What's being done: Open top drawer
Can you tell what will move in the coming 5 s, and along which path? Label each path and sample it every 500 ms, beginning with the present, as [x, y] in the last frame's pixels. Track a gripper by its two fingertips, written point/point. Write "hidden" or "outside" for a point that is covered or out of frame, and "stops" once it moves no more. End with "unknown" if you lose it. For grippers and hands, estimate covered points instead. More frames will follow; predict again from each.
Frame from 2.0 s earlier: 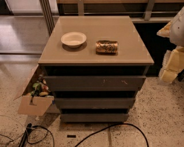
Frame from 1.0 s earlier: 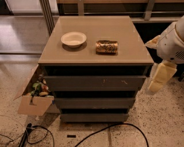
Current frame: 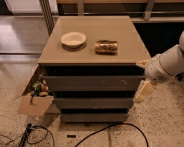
robot gripper: [136, 64]/[136, 102] [131, 66]/[130, 103] [126, 69]/[125, 105] [122, 71]/[120, 105] [120, 71]/[117, 103] [119, 70]/[115, 101] [118, 71]/[113, 100] [117, 72]/[112, 97] [116, 75]/[112, 91] [116, 78]/[113, 87] [114, 80]/[113, 86]

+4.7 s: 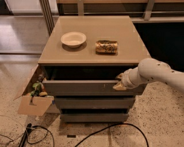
grey top drawer: [95, 82] [95, 83] [95, 83] [95, 83] [95, 83] [95, 83] [95, 83] [95, 83] [94, 85] [94, 88] [94, 89]
robot gripper: [116, 78]/[113, 88] [113, 81]/[112, 85] [113, 82]/[112, 84] [114, 78]/[112, 88] [120, 68]/[111, 100] [120, 68]/[110, 100] [119, 71]/[110, 98] [117, 75]/[110, 94] [120, 86]/[117, 95] [126, 95]/[125, 99] [129, 95]/[126, 102]

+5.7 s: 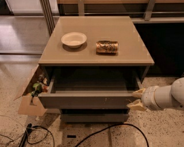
grey top drawer: [94, 90] [94, 90] [94, 90] [94, 90] [94, 90] [94, 91] [94, 92] [94, 93] stops
robot gripper: [132, 94]/[127, 106] [135, 85]/[125, 115] [132, 80]/[121, 115] [126, 83]/[116, 115] [124, 86]/[116, 112] [123, 92]/[118, 106] [123, 94]/[120, 105] [124, 97]/[121, 106] [124, 99]/[121, 108] [124, 99]/[121, 107] [124, 97]/[120, 107]

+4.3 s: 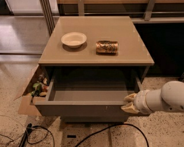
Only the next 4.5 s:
robot gripper: [124, 99]/[121, 108] [124, 98]/[121, 107] [125, 96]/[120, 111] [127, 93]/[119, 118] [126, 94]/[117, 116] [125, 100]/[120, 113] [124, 102]/[121, 112] [125, 102]/[121, 113] [125, 103]/[120, 116] [125, 103]/[120, 118]

